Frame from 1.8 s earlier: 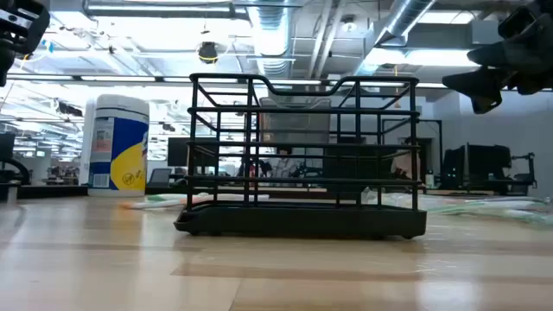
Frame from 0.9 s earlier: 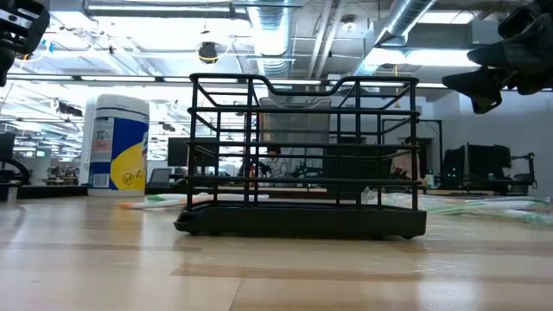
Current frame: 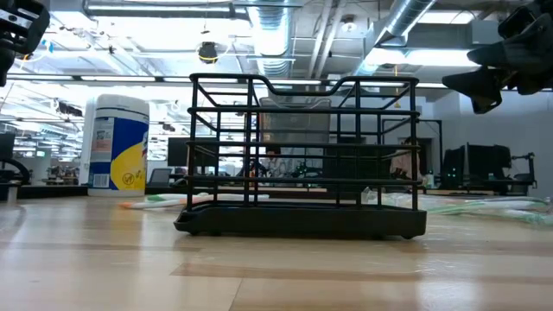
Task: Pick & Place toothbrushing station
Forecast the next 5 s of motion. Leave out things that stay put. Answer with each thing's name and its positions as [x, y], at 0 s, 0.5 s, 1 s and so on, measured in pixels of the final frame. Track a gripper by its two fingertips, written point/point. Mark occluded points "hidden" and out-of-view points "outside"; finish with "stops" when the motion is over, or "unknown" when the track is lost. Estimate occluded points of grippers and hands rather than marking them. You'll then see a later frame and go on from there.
robot's left gripper: outside outside outside outside outside outside outside outside outside [149, 44]/[143, 26] [149, 44]/[144, 26]

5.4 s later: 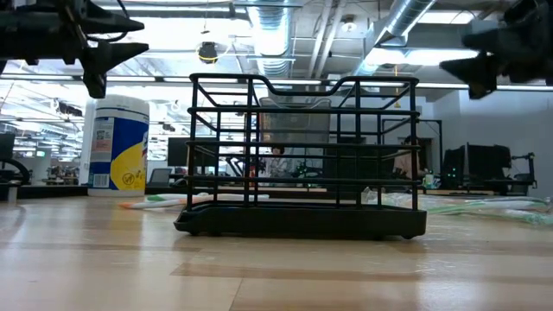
robot's left gripper: [150, 46]/[146, 28] [147, 26]/[142, 6] outside outside outside outside outside outside outside stops
robot's right gripper: [459, 46]/[438, 66] outside/[445, 11] outside/[439, 31] outside outside outside outside outside outside outside outside

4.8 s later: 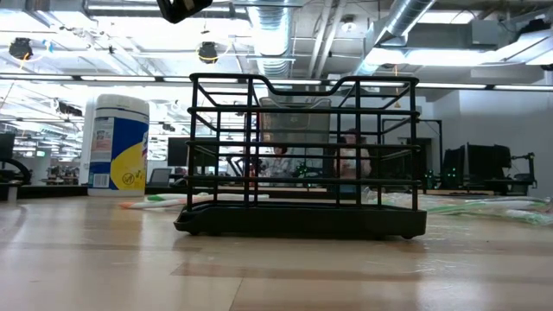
robot's left gripper: outside outside outside outside [256, 9]/outside [269, 34]/[274, 11] [281, 83]/[289, 62] [294, 91]/[303, 71] [293, 75]/[301, 62] [291, 78]/[297, 70] [281, 94]/[287, 88]

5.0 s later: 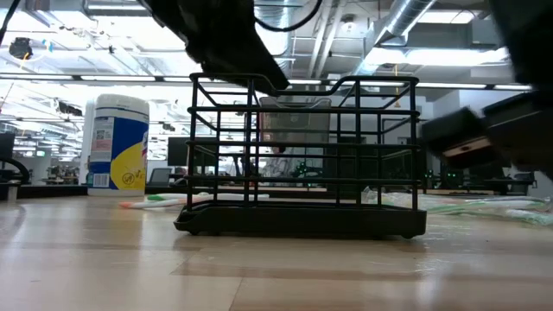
small blue mouthwash bottle: hidden [548, 233] hidden hidden hidden hidden hidden [309, 3] [284, 13] [286, 49] [300, 69]
robot's left gripper: [281, 94]/[287, 88] [278, 103]/[284, 97] [299, 78]/[308, 68] [283, 3]/outside outside outside [263, 33]/[263, 26] [269, 67]/[270, 63] [259, 102]/[259, 99] [261, 101]/[261, 98] [264, 97]/[263, 94]
robot's right gripper: outside outside outside outside outside outside outside outside outside [283, 22]/[293, 34] [301, 62]/[311, 73]

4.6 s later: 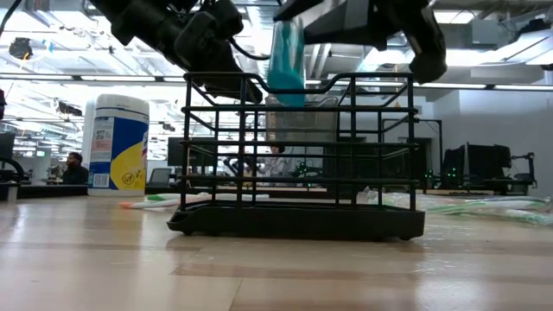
black wire caddy: [298, 159] [305, 156] [312, 154] [314, 150] [315, 160] stops
small blue mouthwash bottle: [288, 57] [303, 73] [319, 88] [326, 97] [316, 97] stops
robot's left gripper: [262, 100]/[262, 97] [264, 96]/[264, 93] [266, 96]/[266, 93] [268, 94]/[268, 90] [268, 93]/[268, 89] [269, 91]/[269, 87] [269, 88]/[268, 80] [264, 29]/[263, 25] [291, 83]/[291, 83] [305, 105]/[305, 105] [315, 114]/[315, 114]
robot's right gripper: [281, 33]/[292, 45] [302, 62]/[312, 73] [303, 74]/[313, 82] [305, 69]/[315, 77] [296, 54]/[320, 77] [297, 33]/[320, 55] outside outside outside outside outside

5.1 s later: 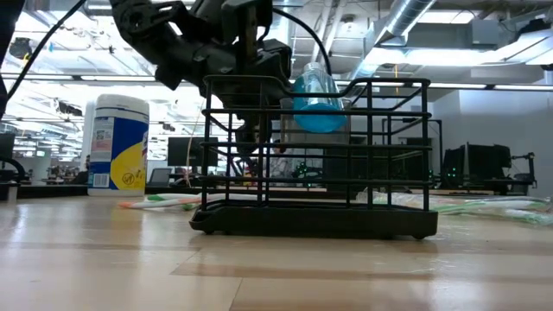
small blue mouthwash bottle: [317, 98] [308, 143] [300, 187] [298, 196] stops
robot's left gripper: [315, 114]/[315, 114] [319, 89]/[319, 89] [344, 22]/[344, 22] outside [180, 7]/outside [16, 40]/outside outside outside outside outside outside

